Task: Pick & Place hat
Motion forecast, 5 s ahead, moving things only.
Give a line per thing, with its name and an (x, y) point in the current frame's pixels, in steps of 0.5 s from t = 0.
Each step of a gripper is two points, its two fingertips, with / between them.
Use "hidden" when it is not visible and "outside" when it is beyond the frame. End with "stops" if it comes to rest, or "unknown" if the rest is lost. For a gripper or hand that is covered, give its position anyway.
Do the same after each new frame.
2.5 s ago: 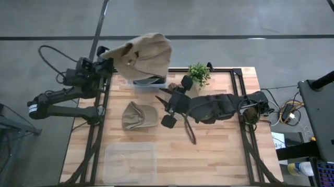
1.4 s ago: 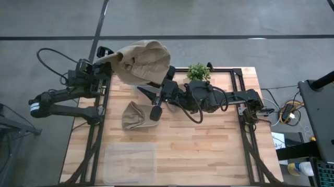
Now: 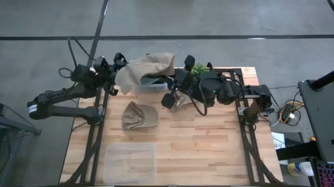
tan baseball cap: (145, 70) (157, 82) (154, 109) (144, 139) (139, 156) (139, 157) (137, 161) (133, 166) stops
robot's left gripper: (132, 63)/(130, 69) (140, 76)/(139, 80) (122, 78)/(121, 83) (114, 80)/(113, 85) (115, 81)/(114, 86) (115, 81)/(114, 86) (115, 81)/(114, 86) (116, 82)/(115, 86) (117, 84)/(117, 88) (119, 87)/(119, 91) (121, 87)/(121, 91)
robot's right gripper: (158, 70)/(158, 70) (174, 79)/(174, 79) (168, 108)/(168, 108) (159, 135)/(159, 135) (157, 146)/(157, 146) (155, 147)/(155, 147) (153, 150)/(152, 147) (153, 149)/(149, 140) (165, 138)/(162, 130) (176, 131)/(175, 123) (186, 119)/(186, 112)

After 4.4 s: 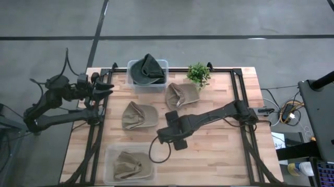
tan baseball cap: (182, 95) (182, 95) (182, 95) (182, 95) (182, 95) (178, 90) (175, 97) (168, 99) (163, 100) (157, 101) (155, 102)
robot's left gripper: (119, 86)/(118, 91) (121, 87)/(121, 91) (122, 87)/(122, 91) (124, 87)/(124, 91) (126, 87)/(126, 91) (126, 87)/(126, 91) (126, 87)/(126, 91) (129, 97)/(127, 101) (132, 99)/(131, 103) (134, 98)/(133, 104) (138, 95)/(137, 102)
robot's right gripper: (173, 134)/(171, 126) (185, 121)/(184, 114) (188, 111)/(189, 104) (190, 104)/(191, 97) (192, 102)/(192, 101) (186, 102)/(186, 102) (186, 110)/(186, 110) (181, 113)/(181, 113) (178, 114)/(178, 113) (174, 118)/(174, 118) (174, 119)/(174, 119)

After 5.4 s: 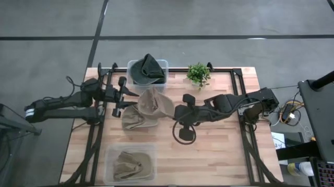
tan baseball cap: (155, 104) (155, 104) (154, 103) (154, 102) (150, 107) (145, 114) (140, 121) (136, 135) (134, 146) (136, 147) (140, 145)
robot's left gripper: (138, 95)/(137, 101) (137, 100)/(135, 106) (136, 99)/(134, 105) (139, 100)/(137, 106) (140, 103)/(140, 104) (131, 107)/(131, 107) (123, 111)/(123, 111) (119, 126)/(119, 126) (117, 139)/(117, 139) (120, 137)/(120, 137) (126, 133)/(126, 133)
robot's right gripper: (174, 118)/(174, 118) (175, 118)/(175, 117) (174, 116)/(174, 116) (172, 114)/(172, 114) (171, 113)/(171, 113) (173, 117)/(174, 112) (179, 119)/(179, 110) (180, 119)/(180, 111) (180, 120)/(180, 112) (176, 138)/(174, 129) (167, 148)/(165, 139)

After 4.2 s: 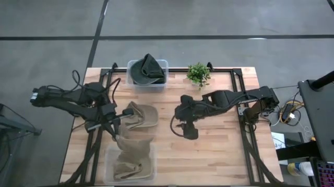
tan baseball cap: (135, 148) (138, 146) (141, 145) (143, 143) (143, 135) (149, 130) (161, 130) (166, 132) (160, 139) (158, 138) (155, 130)
robot's left gripper: (116, 139)/(116, 139) (126, 134)/(126, 134) (124, 133)/(124, 133) (126, 133)/(126, 133) (128, 131)/(128, 131) (128, 128)/(126, 130) (126, 114)/(122, 119) (138, 118)/(135, 122) (144, 115)/(141, 120) (147, 121)/(144, 125) (132, 116)/(129, 119)
robot's right gripper: (177, 126)/(176, 117) (172, 145)/(170, 136) (165, 146)/(164, 137) (158, 147)/(157, 138) (156, 143)/(156, 140) (162, 137)/(162, 137) (177, 134)/(177, 134) (182, 139)/(182, 139) (176, 143)/(176, 142) (173, 141)/(173, 141) (171, 135)/(171, 135)

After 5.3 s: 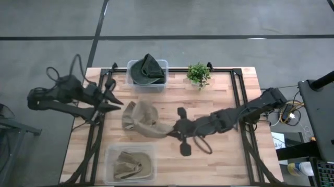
tan baseball cap: (133, 166) (132, 165) (133, 159) (137, 156) stops
tan baseball cap: (149, 124) (135, 139) (130, 149) (132, 149) (133, 149) (134, 152) (135, 154) stops
clear plastic bin: (130, 163) (130, 162) (132, 157) (137, 153) stops
robot's left gripper: (122, 104)/(120, 107) (114, 92)/(113, 96) (116, 92)/(115, 95) (115, 91)/(114, 95) (115, 91)/(114, 95) (115, 92)/(114, 95) (115, 92)/(114, 95) (116, 93)/(115, 96) (118, 95)/(118, 98) stops
robot's right gripper: (164, 133)/(164, 133) (151, 150)/(151, 149) (149, 160)/(149, 159) (149, 158)/(149, 158) (149, 158)/(149, 158) (149, 159)/(149, 159) (148, 168)/(147, 157) (161, 178)/(158, 167) (182, 154)/(182, 153) (203, 130)/(203, 129) (193, 114)/(193, 114)

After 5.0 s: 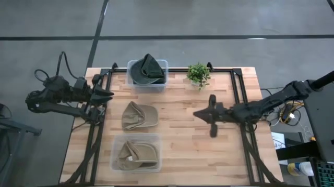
tan baseball cap: (139, 116) (139, 116) (139, 116) (139, 116) (139, 116) (139, 113) (138, 111) (135, 118) (135, 135) (136, 144) (135, 148)
robot's right gripper: (193, 114)/(193, 114) (173, 113)/(173, 113) (159, 112)/(162, 107) (157, 107)/(161, 102) (153, 110)/(156, 105) (154, 109)/(154, 109) (153, 104)/(153, 104) (154, 107)/(154, 107) (156, 128)/(156, 128) (154, 134)/(154, 134) (152, 139)/(152, 139)

